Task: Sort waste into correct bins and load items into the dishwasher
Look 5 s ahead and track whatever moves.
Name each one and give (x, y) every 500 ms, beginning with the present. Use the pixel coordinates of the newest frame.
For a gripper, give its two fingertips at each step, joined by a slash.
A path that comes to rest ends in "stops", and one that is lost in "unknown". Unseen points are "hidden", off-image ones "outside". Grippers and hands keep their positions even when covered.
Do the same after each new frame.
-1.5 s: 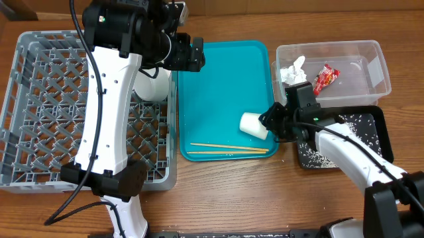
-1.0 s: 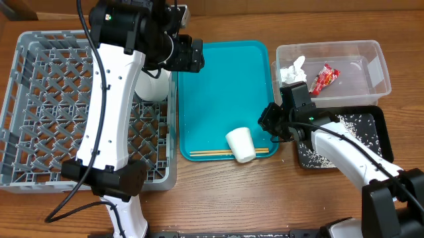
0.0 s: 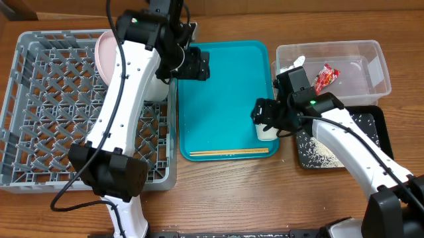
white cup: (266, 127) (264, 125) (262, 124) (261, 117) (262, 102) (263, 87) (262, 89) (259, 85) (260, 82) (261, 78) (260, 78)
robot's left gripper: (181, 75)/(209, 76) (181, 76)/(209, 76) (182, 76)/(209, 77) (182, 78)/(209, 76) (211, 104)/(237, 101) (210, 94)/(234, 88) (180, 88)/(203, 78) (179, 87)/(200, 80) (182, 73)/(205, 69) stops
robot's right gripper: (253, 116)/(277, 121) (272, 130)/(288, 133) (282, 129)/(296, 132) (264, 135)/(277, 138) (247, 104)/(264, 106) (254, 95)/(271, 98) (256, 87)/(270, 94) (256, 85)/(266, 94) (253, 86)/(262, 94) (255, 83)/(258, 84) (253, 86)/(255, 87)

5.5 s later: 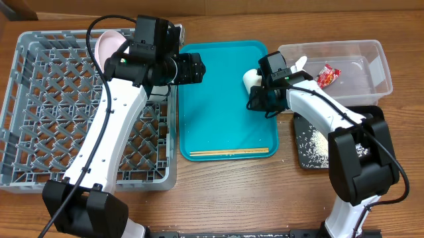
white cup: (255, 84) (247, 87) (244, 87) (242, 86) hidden (241, 80) (257, 86) (254, 91) (254, 91) (249, 100) (253, 119)
robot's left gripper: (180, 72)/(204, 69) (180, 73)/(204, 70) (181, 74)/(204, 72) (179, 79)/(203, 76) (178, 79)/(202, 77) (178, 79)/(202, 77) stops
robot's right gripper: (256, 104)/(257, 104) (247, 84)/(255, 87) (247, 90)/(255, 100) (232, 87)/(239, 97) (234, 87)/(234, 87) (229, 97)/(229, 97) (237, 105)/(243, 108) (245, 85)/(266, 91) (244, 74)/(263, 80) (241, 75)/(262, 81) (244, 104)/(264, 107)

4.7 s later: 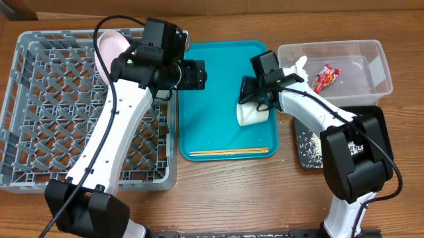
white cup: (252, 113) (254, 124) (255, 135) (250, 139) (239, 133) (239, 72) (235, 64) (222, 71) (206, 71) (196, 71) (194, 66)
robot's left gripper: (178, 77)/(205, 77) (176, 77)/(204, 76) (146, 80)/(177, 72) (130, 86)/(161, 75) (130, 87)/(161, 76) (153, 93)/(180, 85) (183, 85)/(197, 82) (193, 79)/(196, 76) (191, 79)/(196, 76) (189, 77)/(192, 74) (188, 77)/(192, 73)
robot's right gripper: (243, 91)/(264, 95) (246, 93)/(267, 96) (240, 126)/(263, 122) (251, 143)/(267, 138) (261, 137)/(261, 137) (238, 64)/(238, 64) (228, 84)/(228, 84) (214, 80)/(214, 80) (194, 84)/(194, 84) (190, 79)/(190, 79) (190, 75)/(190, 75)

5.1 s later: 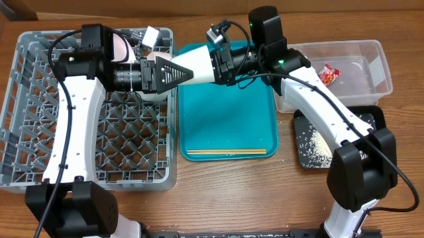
white cup: (194, 66) (194, 73) (196, 72) (198, 71) (195, 73) (163, 95) (151, 115) (140, 135) (150, 144) hidden hidden
robot's left gripper: (188, 77)/(192, 73) (190, 73)/(192, 70) (190, 72)/(191, 69) (193, 74)/(194, 70) (188, 76)/(193, 72) (151, 97)/(169, 92) (129, 138)/(150, 131) (127, 138)/(148, 132) (128, 145)/(157, 136) (133, 114)/(162, 109) (191, 108)/(220, 117)
robot's right gripper: (190, 76)/(190, 76) (189, 82)/(189, 82) (188, 80)/(188, 80) (190, 67)/(195, 77) (227, 49)/(232, 65) (237, 68)/(250, 84) (242, 79)/(260, 94) (244, 82)/(263, 97) (245, 85)/(265, 99) (249, 90)/(272, 104) (280, 86)/(307, 101)

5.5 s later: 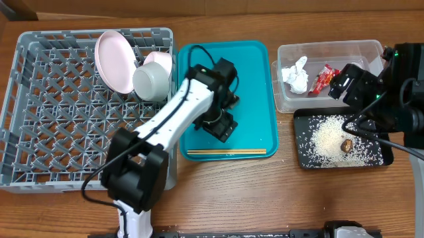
wooden chopstick: (227, 150) (227, 150) (227, 150) (226, 149) (225, 142) (224, 133) (217, 113) (160, 109) (119, 115) (125, 122) (134, 126)
robot's left gripper: (203, 126)/(225, 139) (212, 129)/(223, 146) (222, 131)/(231, 152) (221, 129)/(230, 150) (222, 127)/(230, 147) (227, 132)/(227, 132) (218, 106)/(218, 106) (143, 83)/(143, 83) (115, 106)/(116, 106) (111, 109)/(130, 110) (147, 83)/(165, 87)

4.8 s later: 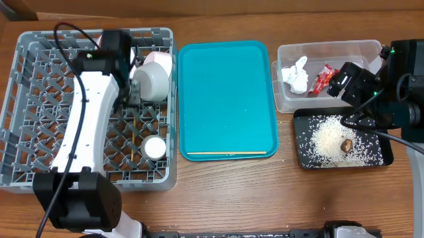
wooden chopstick: (227, 153) (227, 153) (227, 153) (227, 153) (227, 153) (227, 153) (227, 153) (227, 153) (226, 148) (225, 140) (221, 121)
robot's left gripper: (114, 102)/(131, 102) (201, 100)/(217, 120) (212, 130)/(222, 150) (212, 133)/(221, 154) (211, 130)/(221, 152) (210, 130)/(217, 150) (212, 125)/(220, 149) (214, 127)/(222, 155) (215, 128)/(224, 156) (222, 138)/(223, 141) (217, 125)/(217, 126)

